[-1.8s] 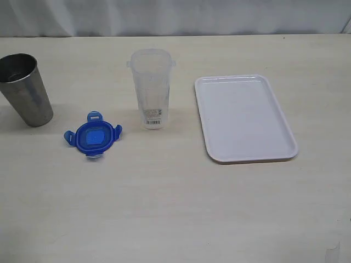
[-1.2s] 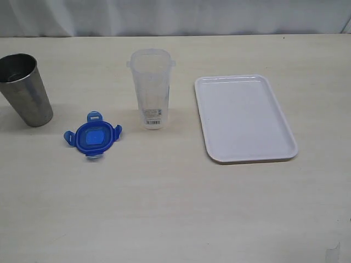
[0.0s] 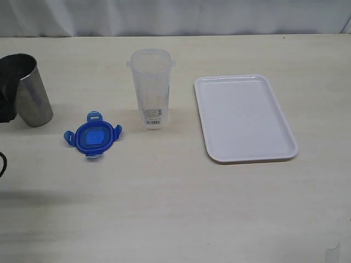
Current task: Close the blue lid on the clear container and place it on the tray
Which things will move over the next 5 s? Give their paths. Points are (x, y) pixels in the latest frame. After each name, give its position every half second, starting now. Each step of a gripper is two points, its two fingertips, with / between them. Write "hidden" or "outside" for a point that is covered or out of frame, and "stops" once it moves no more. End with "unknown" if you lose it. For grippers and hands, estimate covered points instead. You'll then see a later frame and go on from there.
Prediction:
stainless steel cup: (26, 89) (26, 89) (26, 89) (26, 89) (26, 89) (26, 89) (26, 89) (24, 89) (23, 88) (34, 87) (42, 57)
robot's left gripper: outside/(11, 72) outside/(33, 94) outside/(45, 97) (2, 87)/(50, 87) outside/(47, 81) outside/(47, 81) outside/(46, 77) outside/(46, 77) (4, 77)/(42, 77) (19, 75)/(55, 78) (23, 39)/(60, 46)

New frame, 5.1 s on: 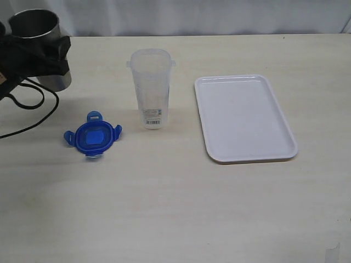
stainless steel cup: (43, 49) (84, 27) (95, 17) (104, 24) (114, 30) (117, 31) (118, 30) stops
robot's left gripper: (30, 33)/(67, 41) (77, 10)/(112, 22) outside/(119, 3) outside/(138, 16) (113, 9)/(143, 30) (117, 6)/(145, 33) (118, 3)/(143, 36) (119, 1)/(142, 37) outside/(141, 38) stops

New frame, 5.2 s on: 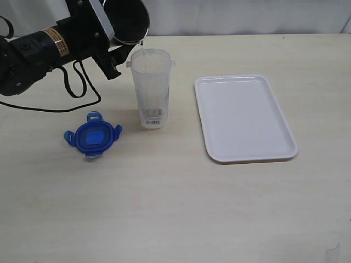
stainless steel cup: (117, 28) (117, 28) (117, 27) (117, 27) (117, 27) (117, 27) (117, 27) (116, 29) (102, 45) (116, 30) (118, 27)
robot's left gripper: outside/(138, 38) outside/(137, 38) outside/(136, 38) outside/(135, 38) outside/(135, 38) outside/(135, 37) outside/(135, 37) outside/(137, 40) (91, 29)/(123, 35) (107, 8)/(136, 13) (111, 19)/(138, 23)

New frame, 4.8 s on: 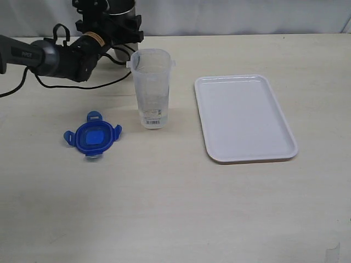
stainless steel cup: (123, 25) (110, 31) stops
robot's left gripper: (113, 11)/(141, 15) (101, 17)/(128, 21) (103, 18)/(130, 24) (102, 20)/(129, 25) (99, 30)/(130, 35) (98, 36)/(129, 40) (90, 37)/(123, 41) (71, 21)/(109, 27) outside outside/(22, 83) (18, 103)/(58, 105)

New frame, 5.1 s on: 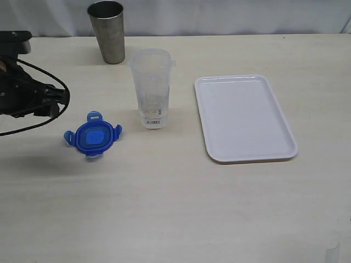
blue lid with tabs: (94, 136) (94, 136) (94, 136) (94, 136) (94, 136) (94, 136) (94, 138) (88, 128) (74, 115) (60, 103) (49, 63)
robot's left gripper: (27, 110)/(59, 112) (43, 131)/(71, 130) (55, 141)/(82, 139) (63, 135)/(78, 133) (63, 134)/(78, 133) (64, 132)/(78, 131) (65, 133)/(80, 132) (71, 131)/(75, 131) (64, 109)/(66, 109) (48, 85)/(49, 86) (36, 47)/(37, 48)

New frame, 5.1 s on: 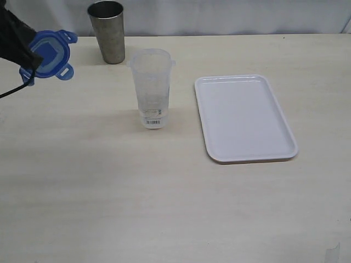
blue lid with tabs: (47, 54) (69, 11) (108, 1) (138, 1) (148, 17) (148, 30) (149, 26) (151, 22) (130, 4) (131, 12) (136, 28)
robot's left gripper: (34, 37)/(36, 38) outside outside outside outside (147, 9)/(147, 11) (146, 5)/(146, 7) (146, 1)/(147, 3) outside (114, 5)/(115, 7) (127, 15)/(127, 17)

